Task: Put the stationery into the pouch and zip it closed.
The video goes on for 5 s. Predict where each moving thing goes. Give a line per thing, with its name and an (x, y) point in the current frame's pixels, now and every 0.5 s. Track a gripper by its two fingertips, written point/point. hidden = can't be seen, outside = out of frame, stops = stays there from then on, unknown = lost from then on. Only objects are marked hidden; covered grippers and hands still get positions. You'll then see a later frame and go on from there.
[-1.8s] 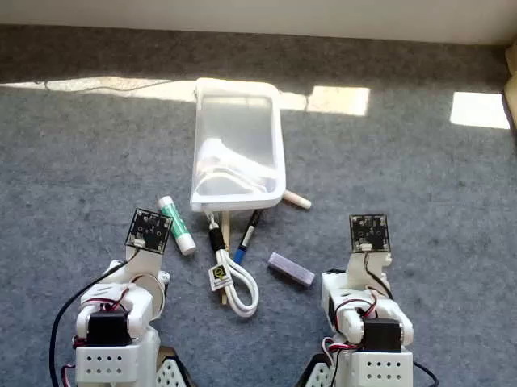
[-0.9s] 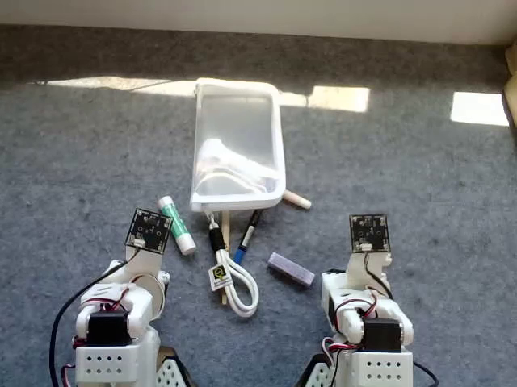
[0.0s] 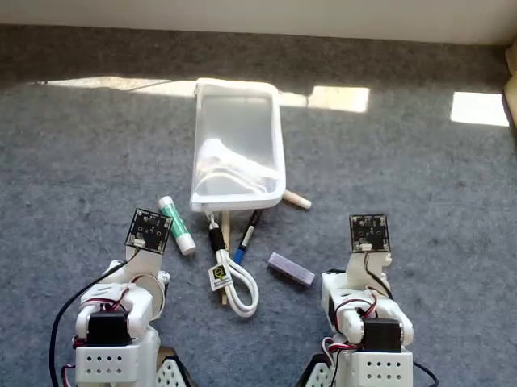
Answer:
left gripper: (145, 266)/(153, 268) (145, 266)/(153, 268) (145, 266)/(153, 268) (132, 262)/(140, 263) (119, 259)/(127, 259) (112, 257)/(120, 257) (112, 257)/(120, 257) (107, 258)/(115, 258) stops
right gripper: (333, 271)/(342, 271) (333, 271)/(342, 271) (333, 271)/(342, 271) (333, 266)/(342, 265) (333, 261)/(342, 259) (340, 242)/(348, 240) (318, 225)/(327, 222) (274, 228)/(285, 223) (233, 234)/(254, 221) (214, 238)/(241, 221) (210, 241)/(238, 222)

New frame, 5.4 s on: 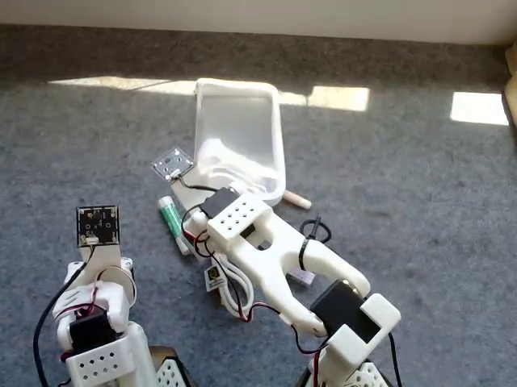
translucent zipper pouch: (238, 145) (238, 145) (238, 145) (233, 152) (226, 147) (229, 148) (229, 151) (233, 151) (232, 151) (227, 151) (224, 151)
left gripper: (106, 258)/(114, 258) (106, 258)/(114, 258) (106, 258)/(114, 258) (106, 258)/(114, 258) (99, 248)/(108, 247) (112, 225)/(165, 221) (139, 208)/(187, 203) (151, 204)/(197, 203) (160, 203)/(197, 205) (162, 195)/(181, 199) (162, 195)/(179, 198)
right gripper: (210, 239)/(236, 221) (212, 239)/(230, 225) (212, 236)/(221, 229) (221, 244)/(230, 237) (212, 227)/(221, 220) (218, 226)/(227, 219) (221, 228)/(229, 222) (223, 231)/(232, 224) (222, 231)/(231, 225) (223, 230)/(232, 223) (237, 220)/(246, 215)

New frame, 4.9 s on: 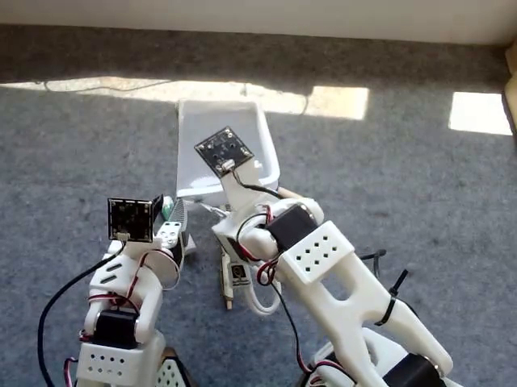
translucent zipper pouch: (225, 150) (221, 153) (214, 155) (213, 159) (215, 164) (217, 169) (211, 176) (198, 185) (194, 189) (185, 188) (161, 184)
left gripper: (162, 195)/(179, 198) (158, 195)/(176, 198) (157, 195)/(167, 198) (155, 194)/(163, 199) (152, 193)/(162, 202) (149, 193)/(160, 205) (144, 195)/(154, 207) (137, 200)/(144, 210) (132, 198)/(140, 210) (124, 192)/(131, 202) (98, 183)/(105, 187)
right gripper: (233, 223)/(242, 217) (253, 211)/(262, 206) (270, 204)/(279, 199) (272, 205)/(283, 200) (264, 211)/(279, 205) (256, 218)/(274, 210) (255, 220)/(277, 210) (258, 220)/(285, 206) (287, 192)/(314, 189) (296, 181)/(325, 179) (294, 182)/(324, 180)

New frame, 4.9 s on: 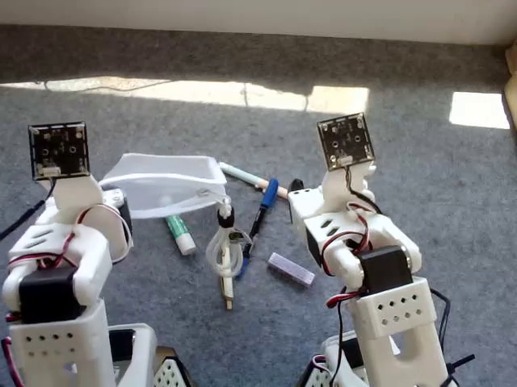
translucent zipper pouch: (164, 185) (148, 183) (145, 181) (146, 181) (146, 181) (146, 181) (146, 181) (146, 181) (146, 181) (151, 181) (165, 180)
blue and black marker pen: (256, 228) (256, 228) (256, 228) (256, 228) (254, 228) (252, 229) (251, 230) (250, 223) (253, 214) (260, 204) (270, 191)
left gripper: (101, 182)/(108, 186) (85, 184)/(92, 188) (82, 184)/(90, 187) (83, 184)/(91, 187) (84, 185)/(91, 189) (84, 185)/(91, 189) (84, 185)/(91, 189) (84, 185)/(91, 189) (84, 185)/(91, 188) (88, 183)/(96, 186) (100, 179)/(107, 182)
right gripper: (296, 181)/(325, 179) (286, 186)/(320, 186) (272, 190)/(306, 193) (261, 193)/(294, 198) (260, 198)/(286, 202) (258, 199)/(275, 202) (256, 199)/(270, 202) (255, 190)/(268, 193) (259, 175)/(272, 179) (268, 159)/(284, 163) (278, 145)/(298, 149)

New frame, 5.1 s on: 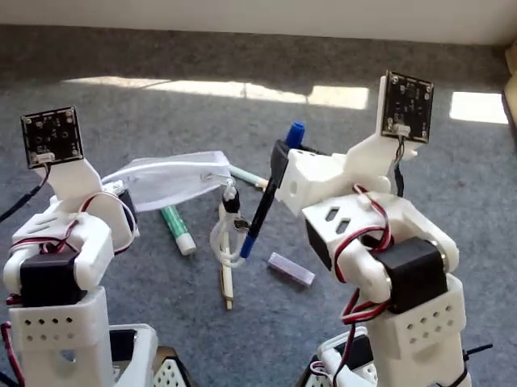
translucent zipper pouch: (167, 180) (167, 181) (167, 181) (167, 181) (168, 185) (168, 185) (168, 185) (165, 185) (156, 183) (149, 182) (146, 182)
blue and black marker pen: (272, 189) (232, 173) (192, 157) (178, 150) (183, 169) (179, 176) (174, 184) (170, 187) (162, 185) (154, 184) (151, 184)
left gripper: (102, 178)/(109, 181) (102, 178)/(109, 181) (102, 178)/(109, 181) (102, 178)/(110, 182) (104, 180)/(111, 183) (104, 180)/(111, 184) (104, 181)/(111, 184) (101, 181)/(108, 185) (92, 182)/(99, 185) (85, 183)/(92, 186) (82, 183)/(89, 187)
right gripper: (279, 142)/(301, 147) (235, 128)/(258, 127) (180, 122)/(205, 113) (161, 125)/(182, 112) (174, 160)/(192, 144) (174, 173)/(192, 152) (174, 186)/(192, 159) (190, 185)/(209, 160) (229, 169)/(251, 156) (260, 163)/(287, 157) (270, 183)/(298, 174)

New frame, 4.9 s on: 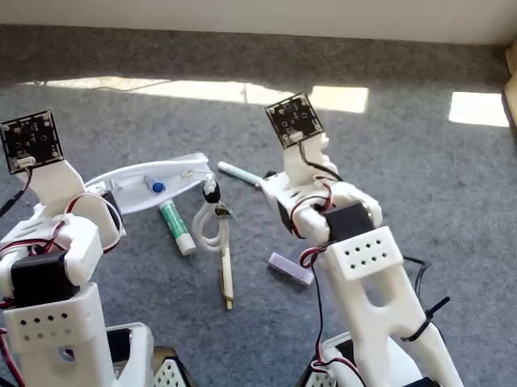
translucent zipper pouch: (149, 182) (135, 181) stops
blue and black marker pen: (154, 184) (140, 184) stops
left gripper: (85, 183)/(92, 186) (72, 185)/(79, 189) stops
right gripper: (268, 174)/(296, 167) (277, 221)/(306, 205) (274, 252)/(303, 233) (271, 272)/(300, 252) (271, 272)/(299, 252) (278, 286)/(305, 264) (278, 285)/(305, 263) (275, 279)/(302, 259) (279, 278)/(299, 262) (282, 279)/(297, 267) (283, 278)/(297, 266)

